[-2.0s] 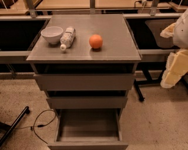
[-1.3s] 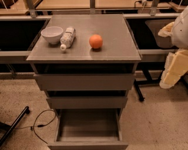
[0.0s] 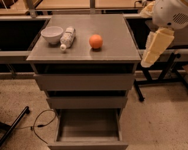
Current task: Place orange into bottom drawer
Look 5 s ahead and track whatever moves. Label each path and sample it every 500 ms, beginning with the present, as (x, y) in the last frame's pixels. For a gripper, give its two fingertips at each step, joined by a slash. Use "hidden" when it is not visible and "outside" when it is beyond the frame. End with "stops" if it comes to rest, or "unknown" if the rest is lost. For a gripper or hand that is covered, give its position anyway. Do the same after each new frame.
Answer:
robot gripper: (145, 65)/(141, 14) (135, 61)/(132, 14) (129, 58)/(126, 14) (122, 57)/(121, 15) (111, 56)/(111, 17) (104, 53)/(109, 18) (98, 50)/(106, 20) (100, 49)/(111, 21) (103, 47)/(115, 21) (104, 48)/(116, 23) (104, 48)/(116, 25)

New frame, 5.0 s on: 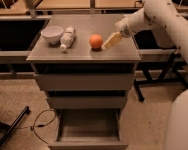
robot gripper: (104, 48)/(116, 25) (102, 49)/(114, 27) (102, 50)/(113, 27) (96, 51)/(107, 27) (90, 51)/(102, 27) (85, 52)/(97, 27) (81, 53)/(93, 28) (82, 52)/(94, 28) stops

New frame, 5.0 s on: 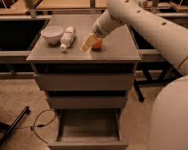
robot gripper: (82, 50)/(94, 27) (82, 50)/(93, 27) (82, 50)/(93, 26) (83, 49)/(94, 27) (83, 49)/(95, 27) (82, 49)/(95, 27) (82, 49)/(95, 26) (81, 49)/(92, 26) (80, 48)/(91, 25) (84, 49)/(95, 27) (87, 49)/(99, 28)

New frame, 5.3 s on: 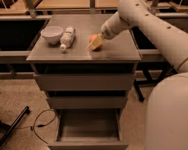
orange: (96, 42) (96, 42) (96, 42) (96, 42) (96, 42) (97, 40) (96, 39) (95, 38) (93, 38) (90, 42) (88, 46)
robot gripper: (89, 50)/(102, 28) (90, 50)/(103, 29) (90, 50)/(102, 30) (89, 49)/(102, 31) (90, 49)/(102, 32) (92, 47)/(99, 34) (92, 46)/(97, 35) (91, 45)/(96, 34) (89, 46)/(94, 34) (87, 50)/(91, 37) (85, 54)/(89, 41)

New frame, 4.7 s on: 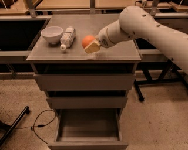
orange: (89, 43) (88, 47) (87, 50) (86, 53) (85, 55) (84, 58) (84, 61) (84, 63) (85, 66) (85, 68) (85, 71)
robot gripper: (86, 52)/(90, 38) (84, 56)/(89, 42) (84, 59)/(88, 45) (83, 63)/(87, 48) (82, 65)/(86, 50) (82, 68)/(86, 53) (81, 70)/(85, 56) (81, 72)/(85, 58) (83, 75)/(87, 61) (83, 77)/(87, 63) (83, 80)/(87, 66)

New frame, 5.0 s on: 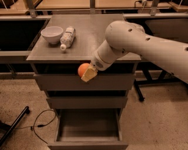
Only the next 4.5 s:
orange: (85, 71) (85, 73) (85, 74) (84, 79) (86, 83) (88, 86) (90, 88) (92, 94) (91, 95) (92, 101)
robot gripper: (83, 80)/(87, 66) (83, 82)/(87, 68) (83, 84)/(87, 69) (83, 89)/(86, 74) (84, 93)/(87, 79) (87, 96)/(90, 82) (89, 97)/(92, 84) (91, 102)/(93, 89) (90, 104)/(93, 91) (90, 108)/(93, 97)

